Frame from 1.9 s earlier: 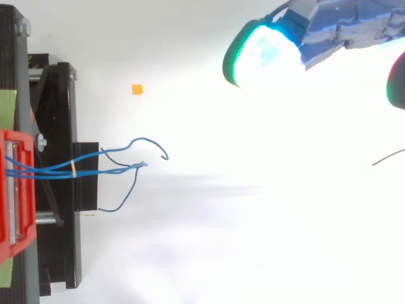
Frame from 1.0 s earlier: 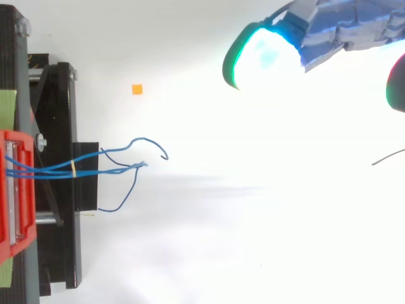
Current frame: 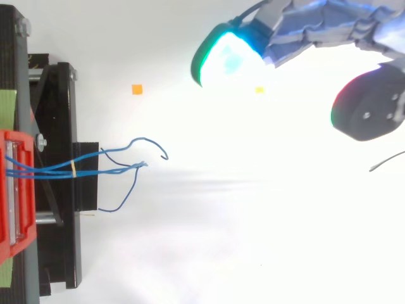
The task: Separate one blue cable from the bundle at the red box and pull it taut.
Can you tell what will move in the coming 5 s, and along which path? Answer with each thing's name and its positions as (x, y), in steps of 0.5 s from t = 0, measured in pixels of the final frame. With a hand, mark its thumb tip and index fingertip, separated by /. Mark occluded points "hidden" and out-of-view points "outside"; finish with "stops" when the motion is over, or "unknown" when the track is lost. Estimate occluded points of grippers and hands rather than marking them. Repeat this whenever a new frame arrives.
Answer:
banded pair of blue cables: (89, 173) (89, 173) (89, 173) (89, 173) (89, 173) (89, 173) (89, 173) (89, 173) (89, 173) (89, 173) (91, 184)
robot hand with glowing fingertips: (332, 122)/(215, 85) (284, 118)/(189, 78) (230, 136)/(154, 94) (198, 134)/(135, 97) (166, 132)/(116, 99) (156, 144)/(108, 114) (151, 158)/(103, 132) (144, 165)/(99, 143) (136, 172)/(94, 154) (125, 194)/(83, 176) (121, 215)/(80, 199)

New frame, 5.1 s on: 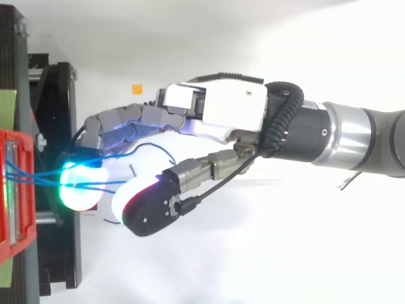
single blue cable: (97, 160) (99, 161) (99, 159) (97, 157) (99, 160) (100, 161) (101, 163) (102, 164) (103, 163) (104, 163) (105, 167)
banded pair of blue cables: (91, 186) (94, 187) (95, 181) (97, 180) (98, 185) (97, 188) (97, 192) stops
robot hand with glowing fingertips: (121, 219)/(80, 204) (113, 214)/(84, 206) (113, 209)/(84, 203) (107, 201)/(83, 201) (102, 203)/(82, 205) (106, 211)/(84, 207) (109, 219)/(86, 210) (112, 222)/(91, 212) (116, 228)/(96, 211) (117, 226)/(98, 209) (108, 212)/(98, 210)

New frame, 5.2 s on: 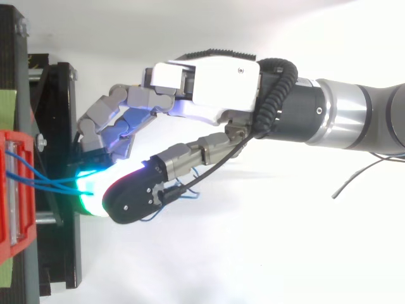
single blue cable: (105, 169) (106, 174) (106, 173) (107, 174) (104, 178) (100, 184) (99, 191) (99, 198) (100, 199) (100, 195) (102, 193)
banded pair of blue cables: (101, 193) (98, 213) (99, 218) (97, 218) (95, 217) (94, 216) (93, 217) (93, 225) (92, 227) (92, 222) (92, 221)
robot hand with glowing fingertips: (104, 206)/(98, 211) (121, 236)/(100, 210) (131, 245)/(97, 208) (124, 240)/(100, 208) (113, 224)/(95, 207) (102, 206)/(87, 205) (102, 207)/(85, 207) (106, 217)/(86, 212) (108, 216)/(88, 213) (109, 209)/(90, 210) (113, 200)/(95, 210)

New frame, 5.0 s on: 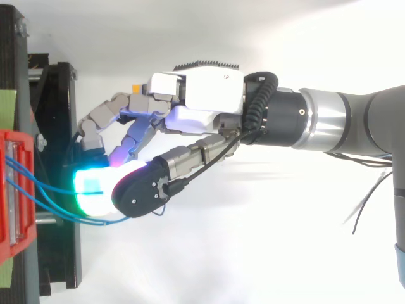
single blue cable: (102, 193) (103, 191) (103, 191) (104, 191) (104, 190) (105, 189) (109, 197) stops
banded pair of blue cables: (92, 221) (91, 220) (91, 218) (90, 216) (90, 213) (89, 210) (91, 215) stops
robot hand with glowing fingertips: (113, 200)/(95, 210) (113, 197)/(97, 208) (114, 195)/(99, 207) (115, 194)/(102, 206) (116, 193)/(103, 204) (116, 192)/(104, 202) (127, 203)/(119, 207) (126, 197)/(119, 204) (127, 201)/(120, 206) stops

